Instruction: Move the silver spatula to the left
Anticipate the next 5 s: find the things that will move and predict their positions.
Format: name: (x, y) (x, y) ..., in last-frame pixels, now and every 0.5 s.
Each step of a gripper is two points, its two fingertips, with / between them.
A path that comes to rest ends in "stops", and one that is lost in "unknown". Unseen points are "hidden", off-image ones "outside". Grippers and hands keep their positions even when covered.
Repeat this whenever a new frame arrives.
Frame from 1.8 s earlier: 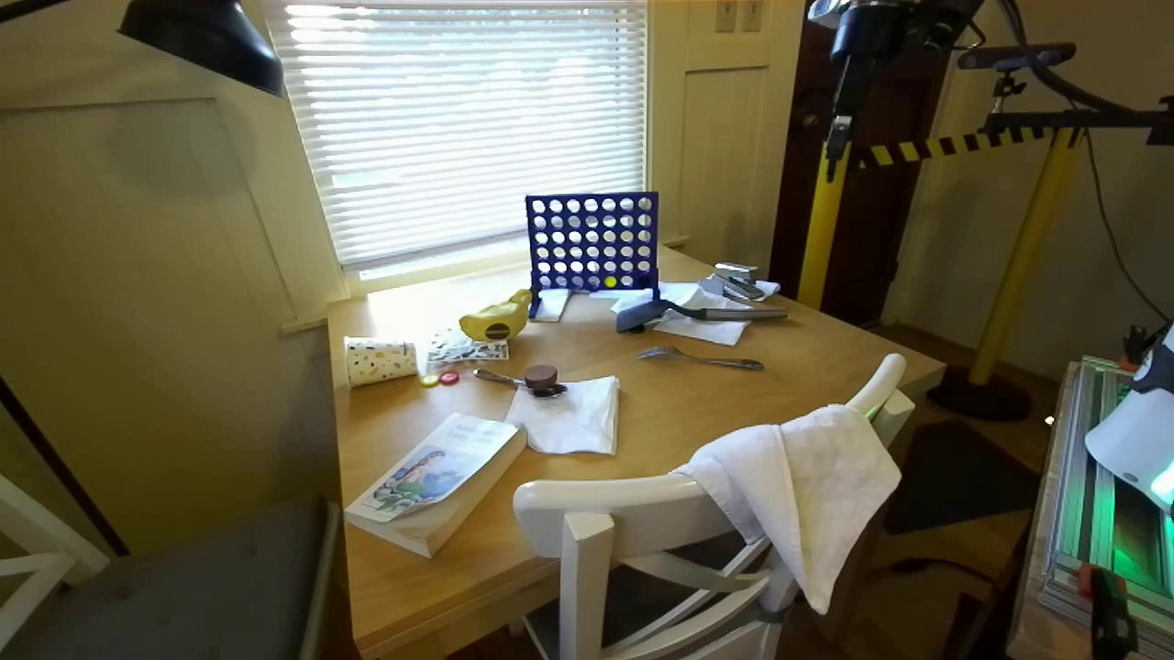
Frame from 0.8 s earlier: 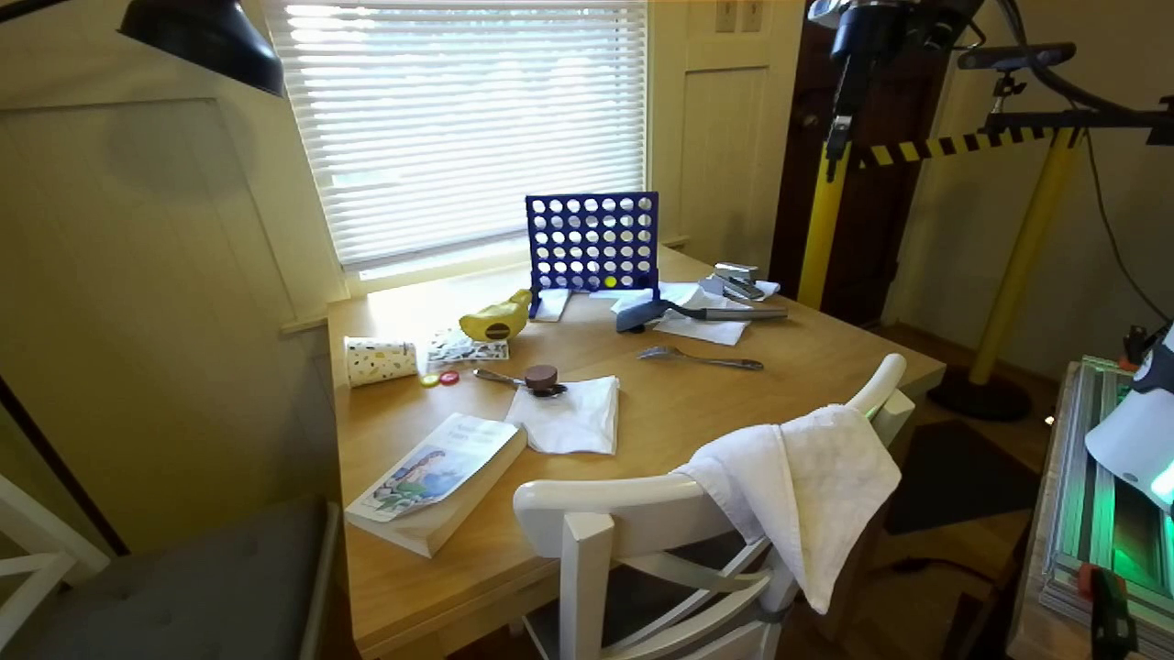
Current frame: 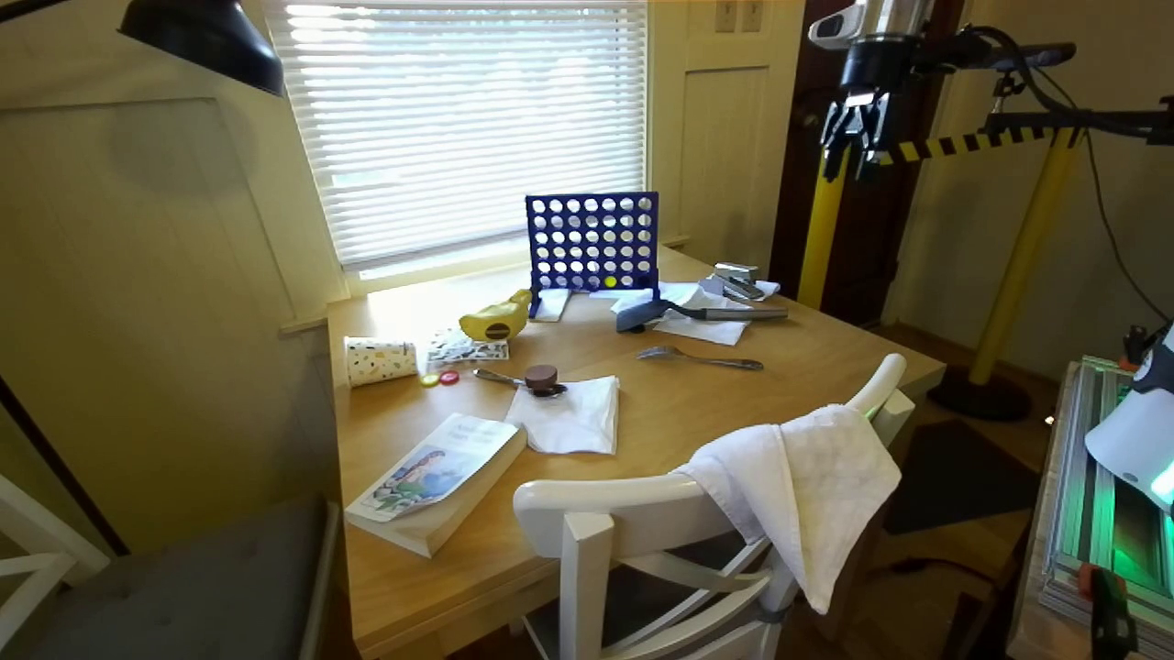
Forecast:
gripper: (831, 177)/(862, 181) (841, 193)/(882, 198) (851, 204)/(892, 208) (869, 231)/(908, 237) (874, 231)/(905, 246) (866, 228)/(893, 246) (821, 225)/(835, 247) (780, 254)/(791, 274) (781, 265)/(792, 284) (749, 287)/(763, 308) (755, 294)/(766, 314)

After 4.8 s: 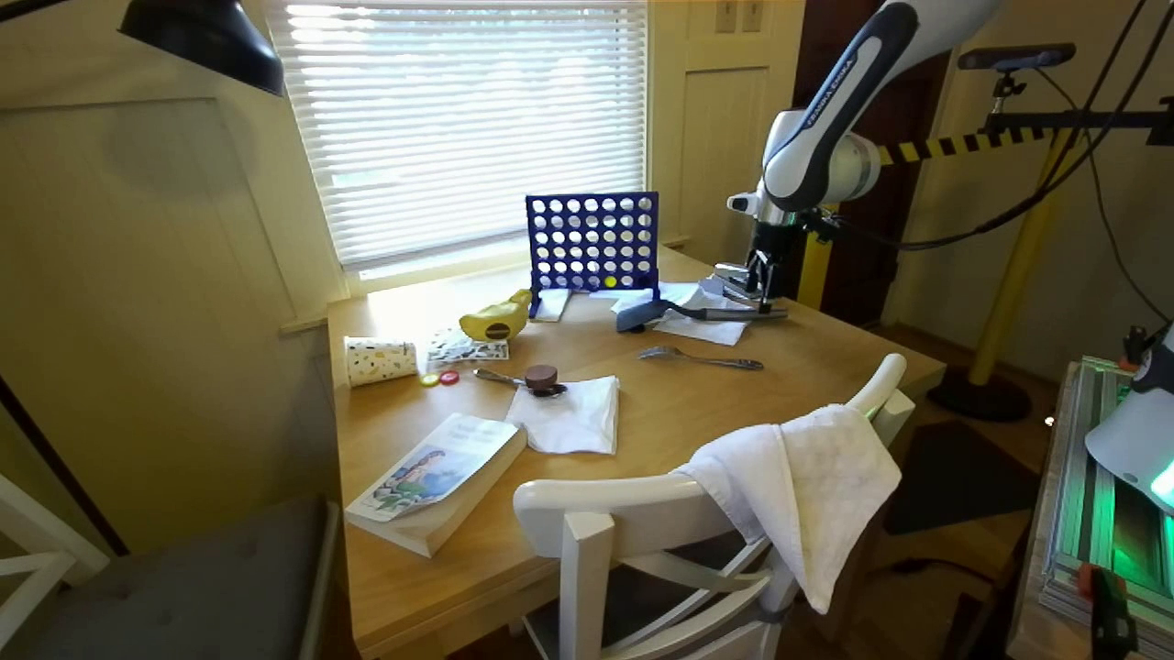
silver spatula with dark blade: (695, 313) (695, 313) (695, 313) (687, 311) (676, 308) (650, 293) (667, 308) (676, 310) (646, 318) (605, 307) (586, 308)
gripper: (751, 293)/(763, 313) (759, 302)/(769, 321) (773, 313)/(779, 328) (772, 316)/(774, 322) (759, 308)/(762, 314) (729, 293)/(734, 300) (746, 313)/(755, 317) (765, 307)/(774, 310) (732, 305)/(739, 309) (688, 292)/(693, 297) (676, 293)/(682, 298)

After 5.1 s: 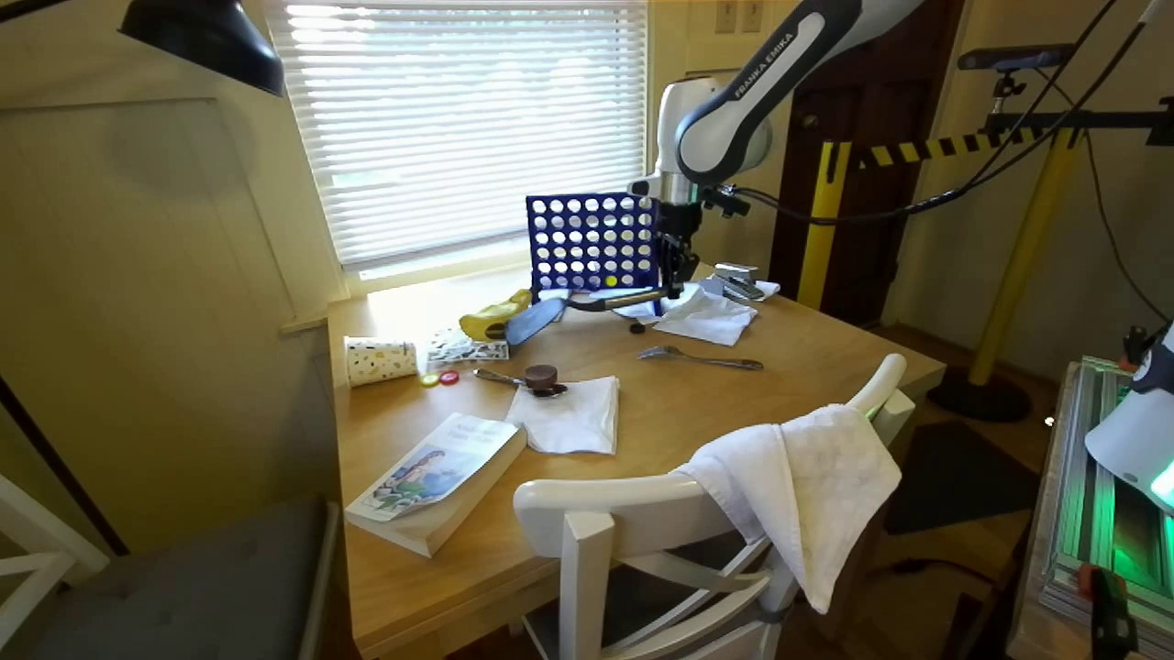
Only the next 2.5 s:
silver spatula with dark blade: (583, 308) (523, 324) (466, 341) (448, 363) (454, 375) (455, 379)
gripper: (669, 293)/(675, 298) (612, 298)/(619, 303) (557, 312)/(565, 317) (539, 328)/(547, 333) (540, 341)/(549, 345) (524, 319)/(550, 333)

